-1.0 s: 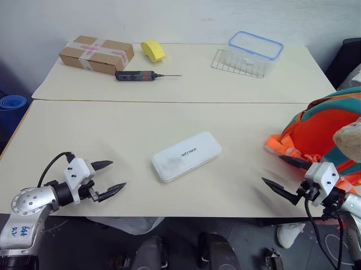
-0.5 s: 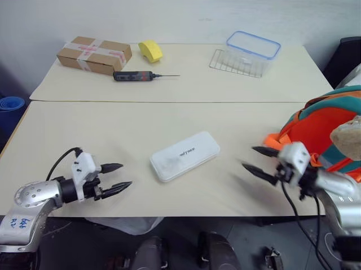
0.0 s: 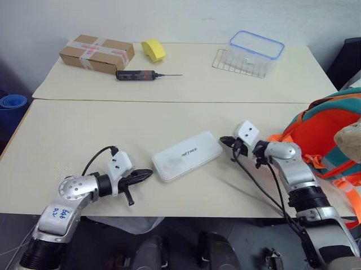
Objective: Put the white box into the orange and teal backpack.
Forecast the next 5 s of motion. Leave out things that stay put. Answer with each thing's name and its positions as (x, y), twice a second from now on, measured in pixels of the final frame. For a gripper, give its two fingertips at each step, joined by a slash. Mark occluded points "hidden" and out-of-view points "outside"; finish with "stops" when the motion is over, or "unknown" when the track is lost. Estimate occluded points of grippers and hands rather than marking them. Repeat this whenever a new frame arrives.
white box: (187, 156) (192, 163) (196, 172) (195, 172) (193, 170) (194, 170) (194, 171) (189, 168) (156, 147) (129, 121) hidden
orange and teal backpack: (334, 137) (334, 137) (334, 137) (334, 137) (334, 137) (334, 137) (334, 137) (325, 138) (279, 147) (245, 152) (248, 150)
brown plush bear keychain: (353, 142) (354, 143) (356, 146) (357, 146) (359, 148) (358, 148) (357, 146) (344, 147) (278, 152) (229, 156) (229, 154)
left gripper: (152, 171)/(153, 173) (156, 166)/(157, 168) (158, 169)/(157, 171) (164, 162)/(156, 169) (179, 162)/(171, 169) (183, 171)/(179, 173) (178, 178)/(176, 180) (174, 175)/(170, 177) (145, 154)/(142, 157) (121, 132)/(119, 137) (165, 135)/(163, 139)
right gripper: (220, 138)/(220, 140) (227, 160)/(228, 162) (234, 180)/(234, 183) (232, 173)/(232, 176) (233, 172)/(232, 175) (261, 180)/(259, 185) (343, 189)/(341, 193) (320, 160)/(318, 164) (275, 176)/(273, 180) (240, 186)/(239, 188) (237, 183)/(236, 186)

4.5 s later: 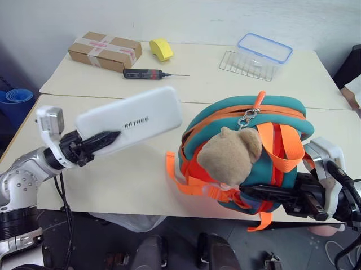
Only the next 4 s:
orange and teal backpack: (245, 152) (248, 150) (251, 148) (252, 145) (250, 142) (248, 139) (247, 139) (245, 141) (247, 143)
brown plush bear keychain: (229, 156) (229, 154) (228, 152) (228, 149) (226, 148) (225, 147) (211, 146) (179, 149) (173, 155)
left gripper: (121, 132)/(119, 137) (165, 135)/(163, 139) (209, 138)/(208, 142) (224, 135)/(224, 145) (221, 134)/(222, 155) (218, 133)/(219, 165) (205, 137)/(202, 162) (172, 144)/(171, 160) (168, 151)/(166, 163)
right gripper: (240, 186)/(239, 188) (237, 183)/(236, 186) (234, 180)/(232, 183) (231, 176)/(229, 179) (227, 171)/(225, 174) (223, 166)/(221, 169) (225, 162)/(224, 165) (236, 158)/(234, 161) (239, 156)/(237, 159)

